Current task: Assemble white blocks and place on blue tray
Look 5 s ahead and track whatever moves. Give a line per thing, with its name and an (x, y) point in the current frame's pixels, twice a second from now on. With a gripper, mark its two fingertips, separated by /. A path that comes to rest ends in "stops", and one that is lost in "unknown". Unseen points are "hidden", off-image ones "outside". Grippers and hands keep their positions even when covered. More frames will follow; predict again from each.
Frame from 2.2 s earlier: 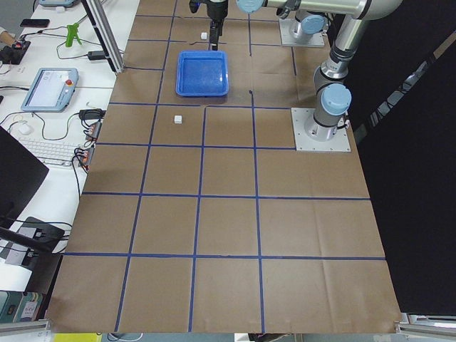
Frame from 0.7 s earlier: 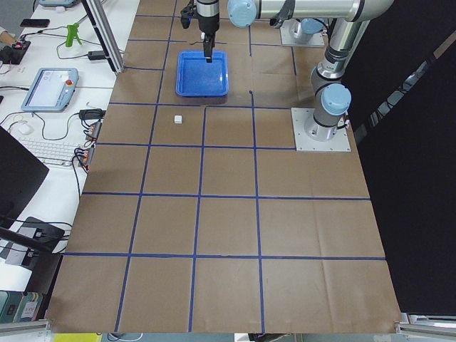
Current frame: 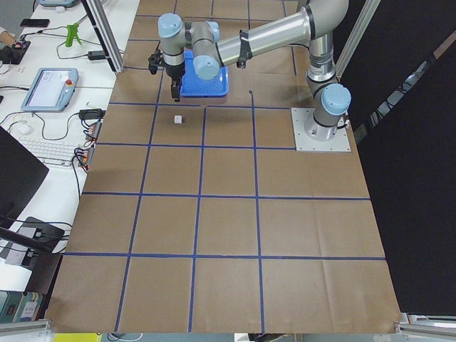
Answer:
small white block: (178, 119) (178, 119) (178, 119) (178, 119) (181, 104) (183, 88) (190, 81) (199, 79) (203, 78) stops
robot's left gripper: (177, 101)/(180, 86) (175, 117)/(178, 103) (176, 124)/(179, 110) (176, 124)/(178, 114) (177, 120)/(178, 114) (179, 94)/(183, 91) (191, 76)/(197, 75) (201, 78)/(207, 78) (201, 78)/(208, 78) (196, 69)/(212, 69) (199, 48)/(217, 48)
robot's right gripper: outside outside outside (209, 13)/(194, 13) (211, 27)/(197, 26) (214, 33)/(200, 33) (214, 35)/(199, 34) (212, 34)/(198, 34) (207, 35)/(202, 35) (202, 29)/(196, 28) (203, 20)/(198, 19)

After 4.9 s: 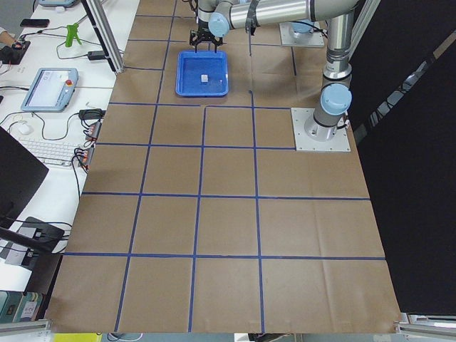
small white block: hidden hidden (201, 40) (200, 55) (201, 67) (202, 71) (203, 72) stops
robot's left gripper: (197, 53)/(215, 53) (207, 43)/(226, 40) (211, 48)/(227, 40) (212, 49)/(221, 37) (215, 47)/(218, 34) (218, 45)/(220, 32) stops
robot's right gripper: (203, 21)/(197, 20) (204, 26)/(198, 26) (204, 43)/(198, 42) (203, 60)/(197, 59) (204, 69)/(198, 68) (205, 72)/(199, 71) (206, 73)/(200, 73) stops

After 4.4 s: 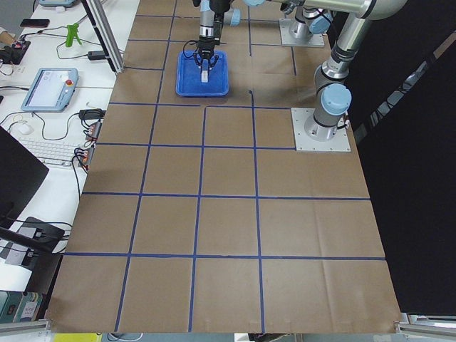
robot's right gripper: (208, 74)/(202, 74) (208, 75)/(202, 74) (208, 75)/(202, 74) (208, 75)/(202, 74) (208, 75)/(201, 74) (209, 74)/(201, 73) (209, 74)/(200, 73) (212, 62)/(196, 60) (217, 43)/(202, 40) (219, 24)/(207, 19) (215, 2)/outside

